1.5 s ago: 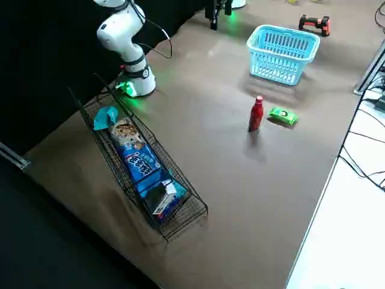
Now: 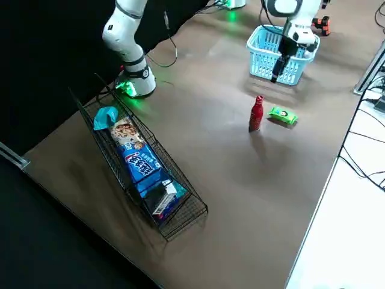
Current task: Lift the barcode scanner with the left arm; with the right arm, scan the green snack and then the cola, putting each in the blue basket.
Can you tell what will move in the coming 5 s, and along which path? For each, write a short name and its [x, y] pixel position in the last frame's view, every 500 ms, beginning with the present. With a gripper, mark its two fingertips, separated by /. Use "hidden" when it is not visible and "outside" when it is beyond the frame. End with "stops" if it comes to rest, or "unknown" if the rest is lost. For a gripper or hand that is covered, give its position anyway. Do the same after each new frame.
green snack pack: [283, 116] [283, 116] [283, 116] [283, 116] [283, 115] [287, 98] [292, 78] [305, 55] [319, 32] [334, 9] [341, 5]
black and orange barcode scanner: [315, 25] [315, 25] [315, 25] [315, 25] [315, 24] [324, 16] [333, 7] hidden hidden hidden hidden
left gripper: [273, 82]/[280, 72] [275, 93]/[281, 85] [276, 105]/[281, 97] [278, 114]/[282, 107] [280, 114]/[282, 109] [283, 95]/[285, 91] [287, 74]/[289, 70] [300, 53]/[303, 49] [314, 33]/[318, 28] [328, 12]/[333, 7] [335, 7]/[339, 3]
right gripper: [323, 8]/[325, 3] [320, 14]/[323, 8] [318, 20]/[320, 14] [316, 25]/[318, 18] [316, 24]/[318, 19] [324, 16]/[326, 12] [333, 7]/[335, 3] outside outside outside outside

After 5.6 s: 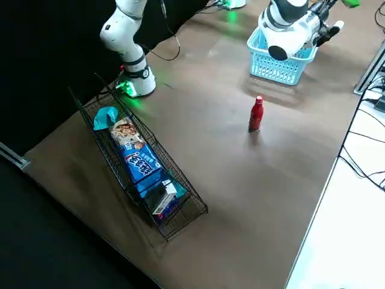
green snack pack: [349, 1] hidden hidden hidden hidden [331, 5] hidden hidden [272, 61] [272, 61] hidden
left gripper: [342, 2]/[345, 0] [334, 2]/[338, 0] [328, 2]/[331, 0] [327, 4]/[331, 1] [326, 6]/[330, 3] [321, 9]/[326, 5] [301, 18]/[305, 14] [284, 30]/[288, 26] [281, 50]/[287, 43] [284, 52]/[290, 44] [271, 73]/[277, 65]

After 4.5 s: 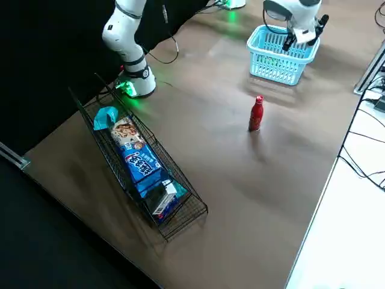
red cola bottle: [256, 114] [256, 114] [256, 114] [256, 114] [256, 114] [256, 114] [256, 114] [256, 114] [257, 113] [264, 88] [275, 55]
left gripper: [285, 51]/[291, 42] [272, 72]/[278, 64] [259, 93]/[265, 85] [255, 104]/[262, 95] [253, 108]/[260, 99] [252, 109]/[259, 101] [253, 108]/[259, 101] [254, 106]/[259, 101] [255, 103]/[260, 99] [263, 78]/[268, 75] [274, 46]/[278, 42]

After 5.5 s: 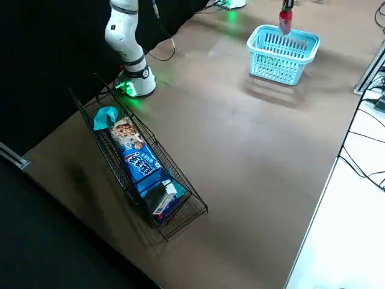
red cola bottle: [286, 20] [288, 14] [290, 8] [292, 4] [292, 4] [291, 6] [284, 21] [278, 34] [273, 42] [268, 50] [266, 52]
black and orange barcode scanner: hidden hidden hidden hidden hidden [305, 1] [314, 0] [322, 1] [317, 11] [313, 21] [311, 26]
left gripper: [285, 11]/[289, 8] outside outside outside outside outside outside [279, 27]/[284, 23] [275, 35]/[279, 31] [270, 42]/[274, 38] [269, 46]/[273, 40]

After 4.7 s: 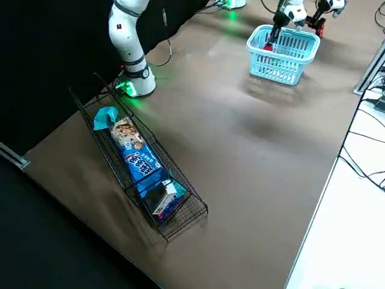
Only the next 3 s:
left gripper: [269, 45]/[273, 41] [269, 46]/[273, 39] [270, 48]/[274, 38] [276, 41]/[279, 31] [282, 34]/[285, 25] [264, 39]/[270, 28] [245, 45]/[255, 32]
right gripper: [311, 25]/[313, 20] [316, 22]/[318, 16] [321, 19]/[324, 12] outside outside outside outside

